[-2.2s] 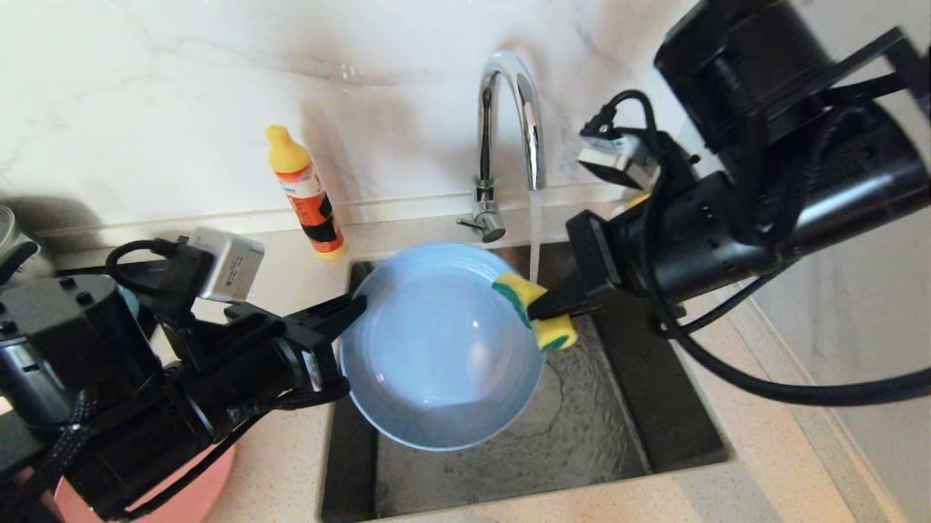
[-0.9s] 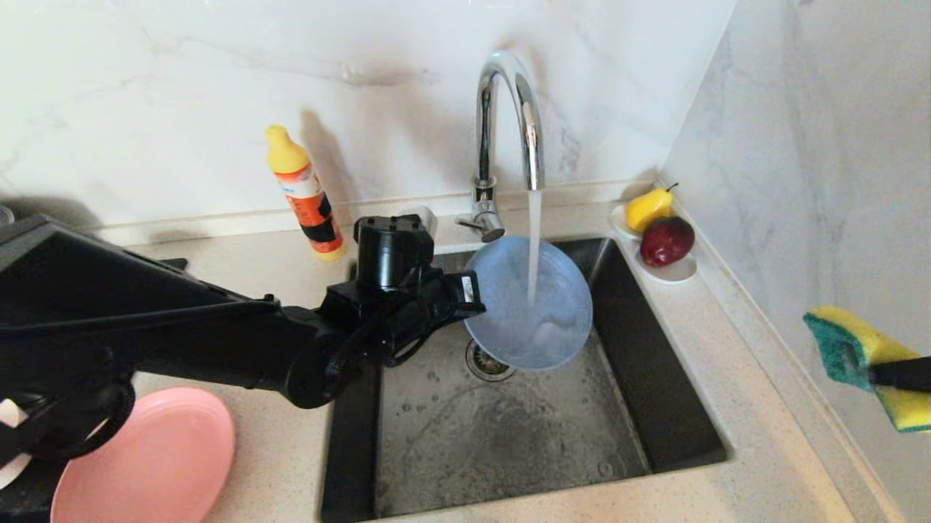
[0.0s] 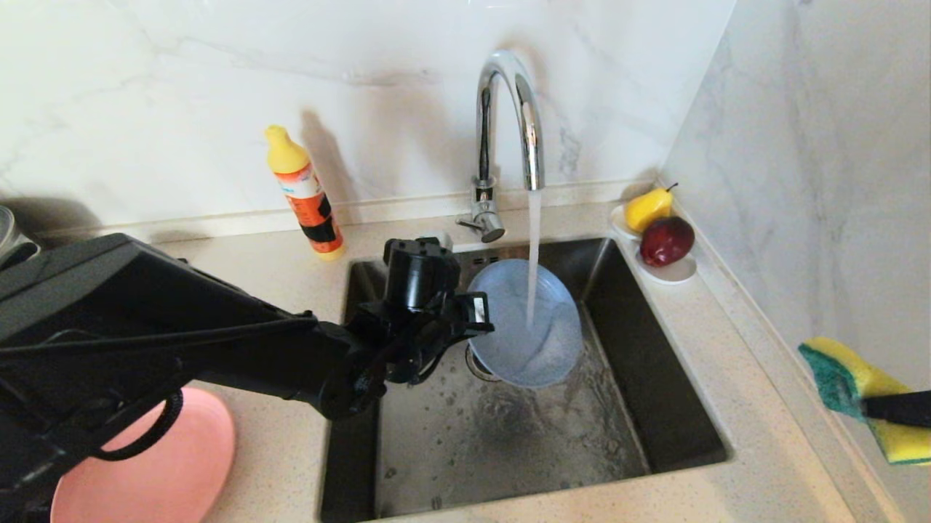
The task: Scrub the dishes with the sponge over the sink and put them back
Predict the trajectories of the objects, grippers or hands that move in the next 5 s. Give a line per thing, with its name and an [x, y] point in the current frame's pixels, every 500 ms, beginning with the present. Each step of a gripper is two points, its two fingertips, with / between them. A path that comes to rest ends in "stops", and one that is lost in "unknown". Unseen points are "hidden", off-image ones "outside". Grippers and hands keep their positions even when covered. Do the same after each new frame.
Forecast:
blue plate: [522, 323] [430, 291] [392, 259] [380, 226] [370, 205] [349, 232] [287, 271] [163, 297] [153, 310] [180, 316] [196, 319]
yellow and green sponge: [876, 400] [851, 408] [843, 412] [842, 408] [841, 399] [842, 404] [837, 413] [824, 419] [814, 416] [805, 407] [806, 407]
robot's left gripper: [464, 296]/[464, 296] [366, 267]/[367, 267] [329, 237]/[330, 238] [308, 199]/[309, 199] [291, 166]/[292, 166] [279, 202]/[280, 203] [199, 249]/[200, 249] [57, 296]/[58, 296] [54, 313]/[55, 312] [100, 325]/[101, 325] [121, 326]/[122, 326]
robot's right gripper: [871, 406]/[872, 406] [841, 410]/[842, 411] [838, 418]/[839, 419] [833, 412]/[834, 413] [834, 402]/[835, 403] [838, 406]/[839, 406] [835, 418]/[837, 418] [819, 423]/[820, 424] [814, 418]/[815, 419] [802, 409]/[803, 410] [801, 413]/[803, 414]

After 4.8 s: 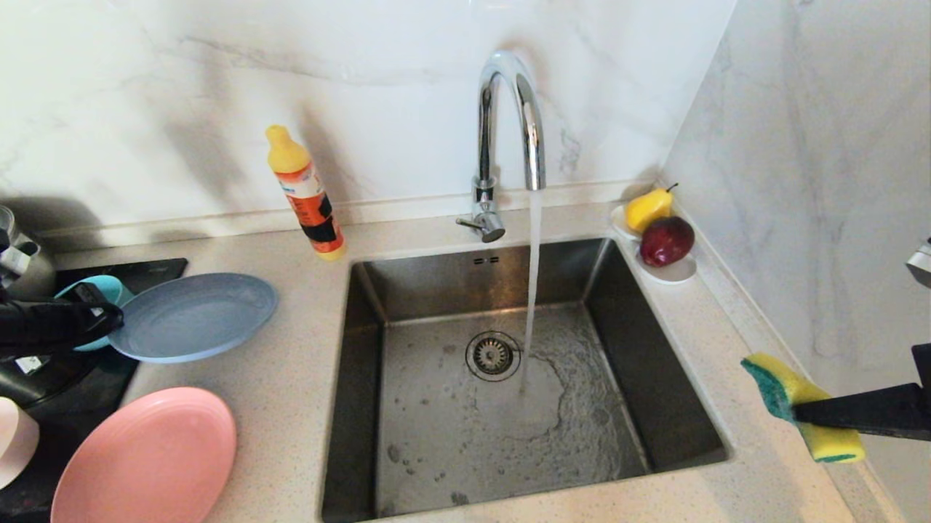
pink plate: [145, 466] [145, 466] [145, 466] [145, 466] [145, 466] [145, 466] [149, 465] [155, 462] [159, 461] [163, 461] [170, 460]
yellow and green sponge: [803, 407] [809, 408] [809, 411] [799, 417] [786, 423] [781, 425] stops
robot's left gripper: [115, 326]/[116, 326] [115, 332]/[132, 320] [80, 335]/[122, 306] [48, 435]/[49, 434] [23, 491]/[66, 471] [32, 512]/[108, 469] [57, 508]/[136, 459] [74, 489]/[149, 438] [74, 465]/[148, 417] [96, 457]/[164, 411] [105, 457]/[172, 412]
robot's right gripper: [800, 410]/[801, 411] [805, 411]/[806, 412] [805, 415]/[807, 416] [799, 423]/[800, 424] [785, 428]/[786, 428] [776, 430]/[778, 431] stops

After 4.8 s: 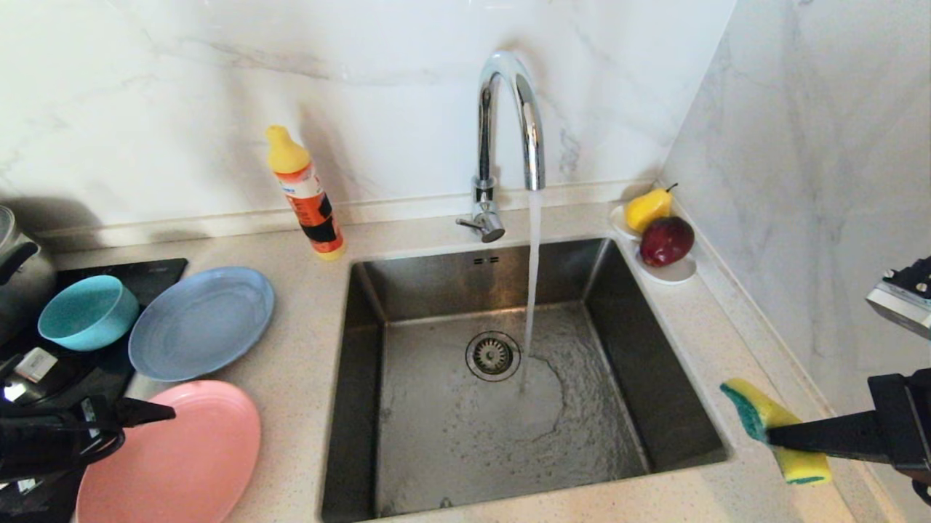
blue plate: [202, 323] [203, 323] [205, 319] [214, 288] [220, 270] stops
pink plate: [169, 461] [171, 460] [176, 456] [194, 432] [198, 414] [204, 410] [274, 391] [401, 348] [500, 340] [529, 340] [548, 344]
yellow and green sponge: [777, 430] [775, 430] [774, 430] [776, 426] [777, 424] [783, 424] [797, 423] [811, 417] [822, 423] stops
robot's left gripper: [104, 457]/[171, 412] [106, 461]/[173, 417] [120, 454]/[149, 440] [130, 454]/[138, 451] [108, 434]/[109, 433] [86, 409]/[87, 409] [170, 394]/[171, 393] [323, 337]/[324, 336] [427, 328]/[428, 328] [473, 326]/[474, 326] [479, 331]/[479, 331]
robot's right gripper: [774, 434]/[775, 435] [774, 434]/[775, 435] [772, 432]/[774, 432] [773, 428]/[774, 428] [775, 429]/[776, 429] [779, 429]/[781, 429] [794, 427]/[795, 428] [807, 422]/[807, 422] [816, 426]/[817, 427] stops

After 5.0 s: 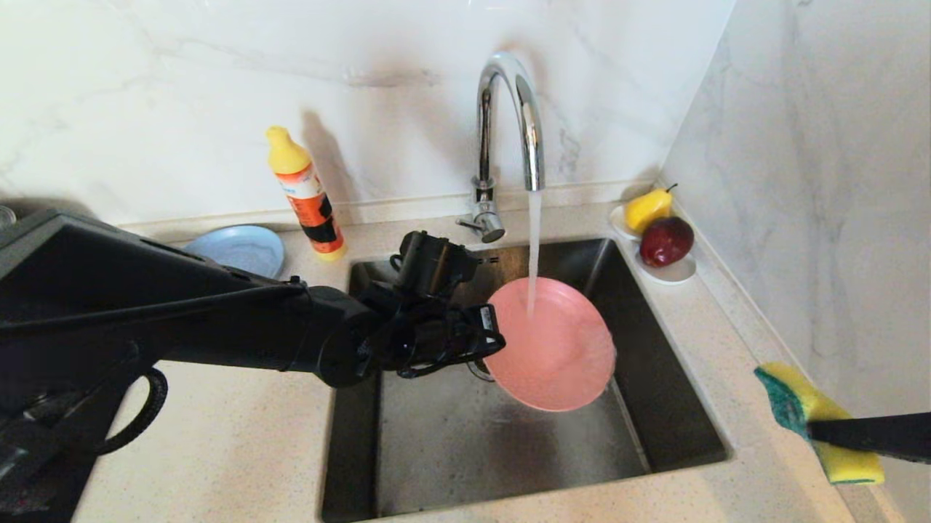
pink plate: [548, 344] [439, 324] [416, 308] [400, 292] [399, 343] [405, 377] [420, 368] [424, 374] [429, 380] [433, 387] [434, 388]
yellow and green sponge: [820, 423] [799, 428] [796, 426] [794, 423] [721, 445] [624, 465] [501, 476] [469, 461] [438, 446] [419, 423] [444, 410]
robot's left gripper: [479, 331]/[479, 331] [384, 307]/[385, 307] [345, 284]/[346, 284] [330, 276]/[331, 276] [311, 321]/[312, 321] [311, 345]/[312, 345] [333, 328]/[334, 329] [348, 327]/[349, 327] [351, 327]/[351, 328] [352, 337]/[353, 337] [354, 346]/[355, 346]
robot's right gripper: [815, 427]/[816, 427] [794, 432]/[795, 433] [793, 436]/[794, 437] [792, 429]/[793, 429] [745, 442]/[745, 442] [617, 461]/[618, 460] [487, 488]/[488, 487] [421, 487]/[423, 487] [396, 473]/[397, 472] [420, 418]/[422, 417] [440, 379]/[441, 379]

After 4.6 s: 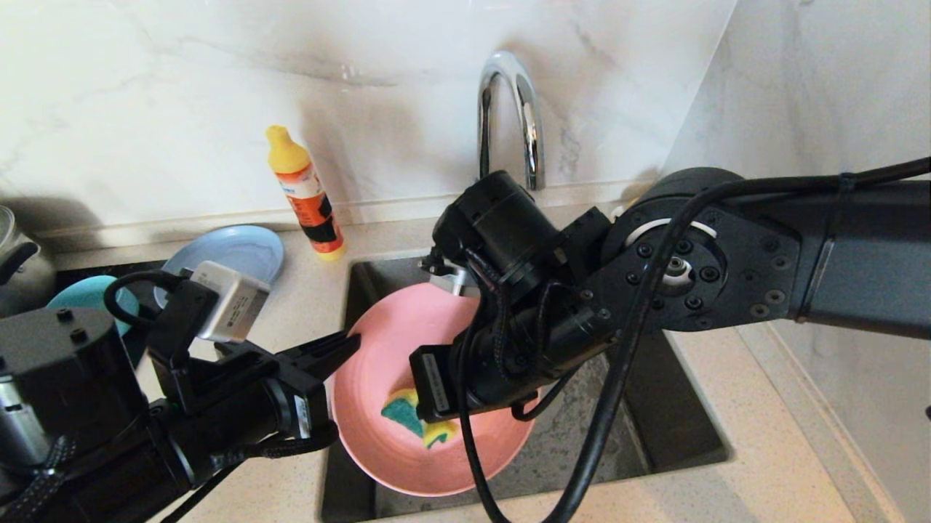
pink plate: [433, 389] [434, 388] [435, 387] [433, 385] [429, 387] [424, 373] [429, 353] [468, 322] [506, 318] [535, 319] [553, 321]
yellow and green sponge: [420, 415] [450, 409] [480, 402] [449, 405] [420, 371] [471, 361] [482, 397] [619, 245] [830, 286] [860, 319] [860, 344]
robot's left gripper: [352, 339]/[353, 339] [354, 346]/[355, 347] [349, 338]/[350, 338] [347, 332]/[348, 332] [342, 343]/[343, 343] [332, 328]/[333, 328] [336, 312]/[337, 313] [381, 292]/[382, 292] [434, 293]/[435, 293] [471, 290]/[471, 290] [494, 299]/[495, 299]
robot's right gripper: [424, 408]/[426, 408] [447, 370]/[448, 370] [497, 373]/[499, 373] [454, 406]/[455, 406] [412, 368]/[413, 368] [486, 335]/[487, 335] [483, 413]/[485, 413] [607, 239]/[608, 240] [835, 283]/[836, 284] [875, 341]/[876, 342] [851, 347]/[852, 347]

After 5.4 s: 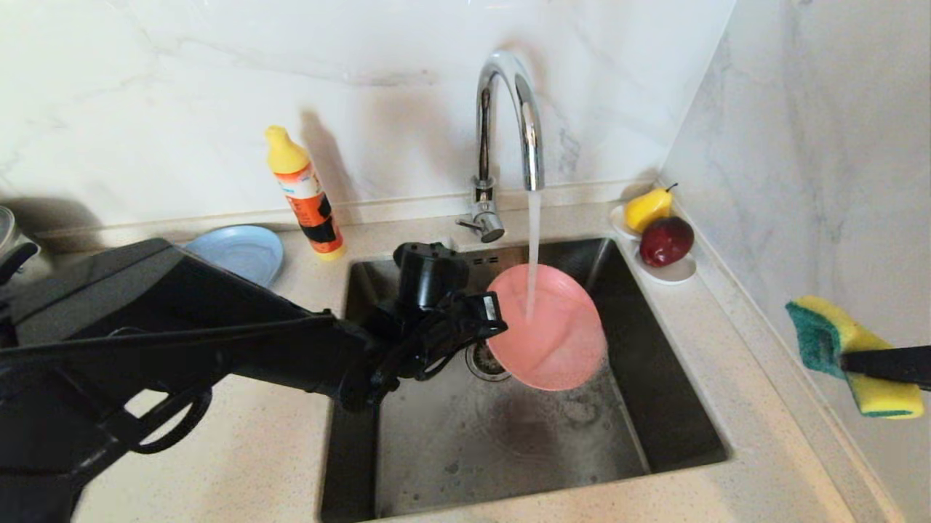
pink plate: [545, 327] [464, 289] [394, 255] [393, 252] [359, 264] [299, 298] [244, 338] [189, 379] [170, 394] stops
yellow and green sponge: [857, 356] [840, 375] [825, 391] [825, 394] [815, 408] [803, 423] [794, 430] [786, 436] [781, 439] stops
robot's left gripper: [481, 302]/[481, 302] [369, 270]/[370, 269] [334, 234]/[335, 234] [332, 234]/[333, 234] [310, 240]/[311, 240] [182, 303]/[183, 303] [85, 418]/[86, 418] [69, 407]/[70, 406] [64, 408]/[65, 407] [58, 423]/[92, 399] [24, 342]/[66, 318]
robot's right gripper: [850, 360]/[851, 361] [824, 381]/[825, 381] [820, 394]/[821, 394] [821, 394]/[822, 394] [808, 404]/[809, 405] [804, 434]/[805, 434] [794, 439]/[795, 439] [784, 444]/[785, 445] [775, 439]/[776, 439] stops

